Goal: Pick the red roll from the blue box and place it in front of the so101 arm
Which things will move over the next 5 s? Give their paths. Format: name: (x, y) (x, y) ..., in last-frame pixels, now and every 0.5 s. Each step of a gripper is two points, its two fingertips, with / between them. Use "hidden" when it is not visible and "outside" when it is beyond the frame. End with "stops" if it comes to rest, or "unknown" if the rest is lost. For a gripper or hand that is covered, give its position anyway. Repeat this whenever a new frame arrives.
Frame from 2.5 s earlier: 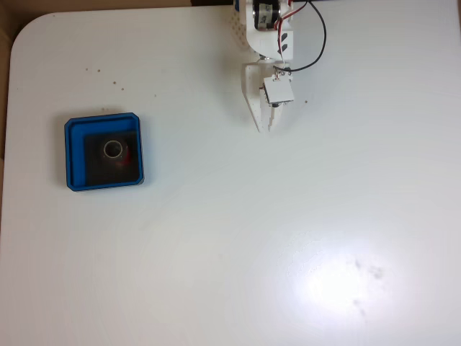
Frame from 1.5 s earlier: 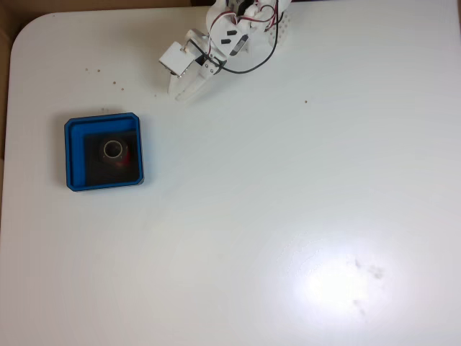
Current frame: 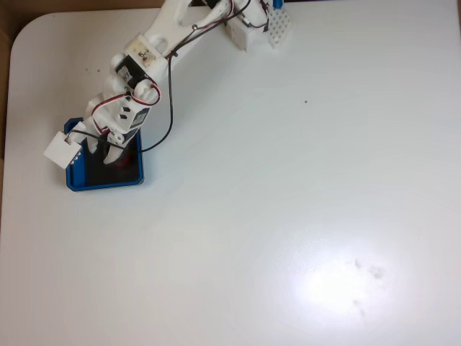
red tape roll: (115, 151) (113, 151) (111, 151) (112, 147) (113, 146) (104, 143) (115, 137) (181, 136) (246, 136) (263, 137) (267, 139)
gripper: (92, 157)/(103, 158) (94, 153)/(118, 156) (105, 150)/(128, 156) (113, 152)/(136, 157) (113, 152)/(128, 155) (114, 153)/(115, 153) (91, 152)/(92, 152) (200, 153)/(201, 153) (267, 146)/(268, 145) (271, 153)/(272, 153) (270, 153)/(270, 152)

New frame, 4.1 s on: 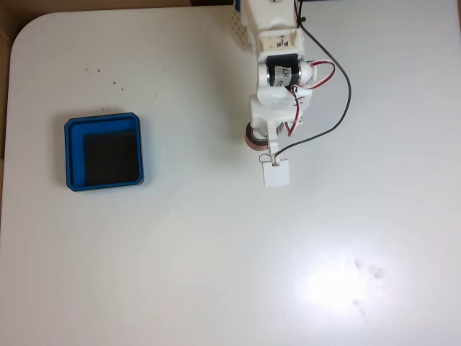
red tape roll: (259, 136) (264, 137) (268, 139) (272, 141) (272, 145) stops
gripper: (271, 146)/(271, 146) (271, 154)/(271, 154) (270, 152)/(270, 152) (284, 149)/(285, 149) (284, 150)/(287, 147) (287, 141)/(290, 138) (285, 119)/(287, 117) (286, 125)/(289, 124) (276, 133)/(279, 133) stops

